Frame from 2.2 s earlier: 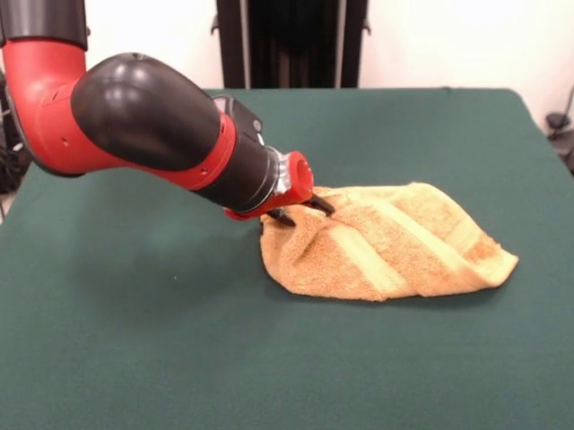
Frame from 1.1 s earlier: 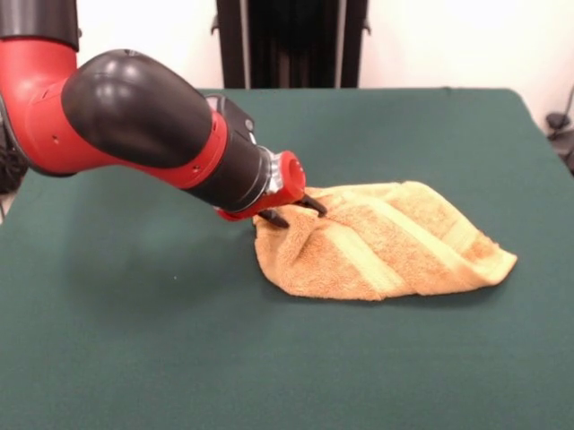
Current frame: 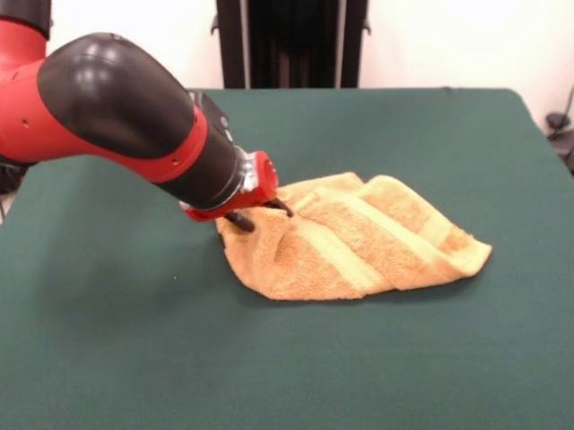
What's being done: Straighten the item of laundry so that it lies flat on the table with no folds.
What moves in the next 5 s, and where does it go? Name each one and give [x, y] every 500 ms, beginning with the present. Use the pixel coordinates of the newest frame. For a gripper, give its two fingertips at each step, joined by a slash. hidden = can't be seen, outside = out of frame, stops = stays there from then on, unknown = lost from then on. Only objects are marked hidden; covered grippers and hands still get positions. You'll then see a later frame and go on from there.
orange towel: [349, 236] [327, 235] [326, 235] [326, 235] [326, 235] [326, 235] [326, 234] [326, 234] [320, 233] [312, 231] [303, 232]
gripper: [291, 216]/[263, 224] [250, 214]/[222, 222] [229, 180]/[203, 189] [225, 171]/[199, 181] [226, 174]/[199, 184] [238, 187]/[209, 197] [216, 203]/[216, 203] [209, 204]/[209, 204] [192, 210]/[192, 210] [163, 221]/[163, 221] [145, 226]/[145, 226]

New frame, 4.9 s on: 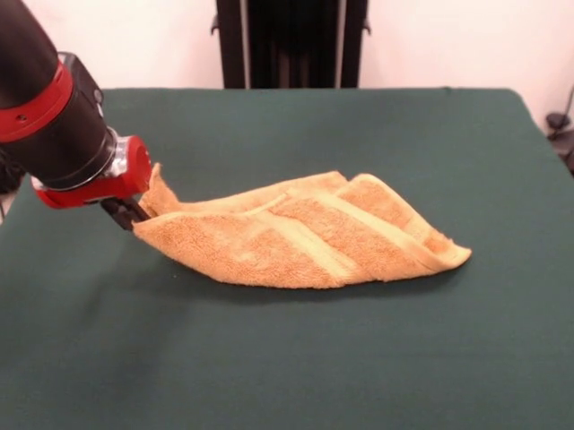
orange towel: [303, 232] [299, 233] [266, 238] [233, 244] stops
gripper: [145, 226]/[145, 226] [142, 226]/[142, 226] [111, 225]/[111, 225] [67, 220]/[55, 224] [63, 217]/[26, 228] [70, 207]/[33, 220] [108, 187]/[69, 201] [192, 196]/[154, 209] [230, 197]/[193, 210] [228, 177]/[193, 190] [237, 157]/[203, 170]

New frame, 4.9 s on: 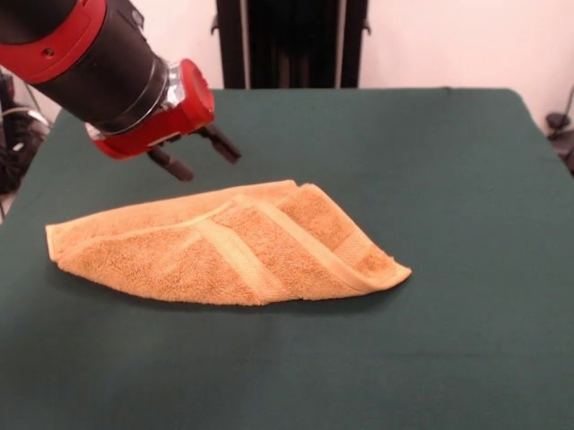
gripper: [231, 162]/[196, 176] [250, 158]/[218, 171] [277, 188]/[245, 199] [317, 195]/[284, 207] [341, 174]/[310, 186] [337, 149]/[308, 159] [318, 155]/[290, 162] [306, 168]/[278, 175] [307, 185]/[280, 191] stops

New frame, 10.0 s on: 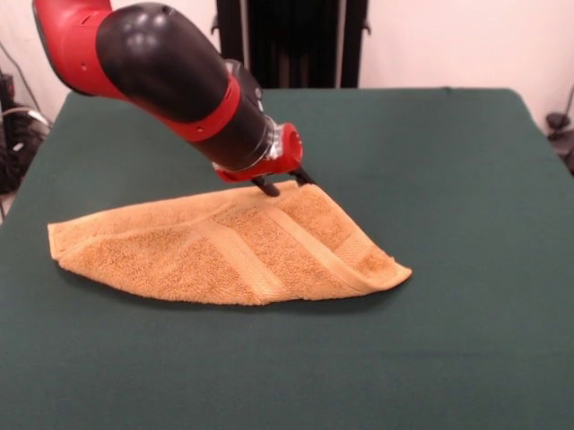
gripper: [309, 187]/[282, 192] [309, 189]/[282, 193] [309, 188]/[282, 193] [309, 189]/[282, 193] [310, 189]/[282, 193] [310, 189]/[282, 193] [310, 184]/[283, 188] [315, 178]/[289, 183] [316, 179]/[291, 184] [320, 178]/[295, 184] [335, 173]/[310, 180]

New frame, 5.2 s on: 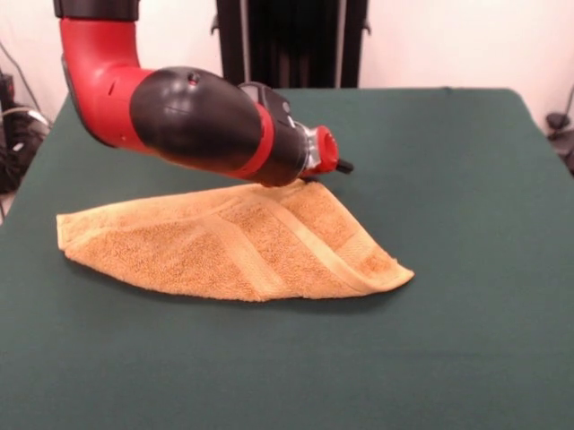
orange towel: [238, 242] [238, 242] [235, 244] [234, 244] [235, 244] [235, 244] [235, 244] [234, 244] [233, 245] [224, 249] [213, 254]
gripper: [345, 169]/[319, 176] [346, 171]/[320, 177] [329, 182]/[300, 187] [317, 188]/[282, 187] [314, 180]/[276, 172] [301, 192]/[263, 182] [315, 225]/[280, 216] [320, 253]/[287, 245] [306, 249]/[274, 240] [272, 248]/[241, 238] [236, 255]/[205, 243]

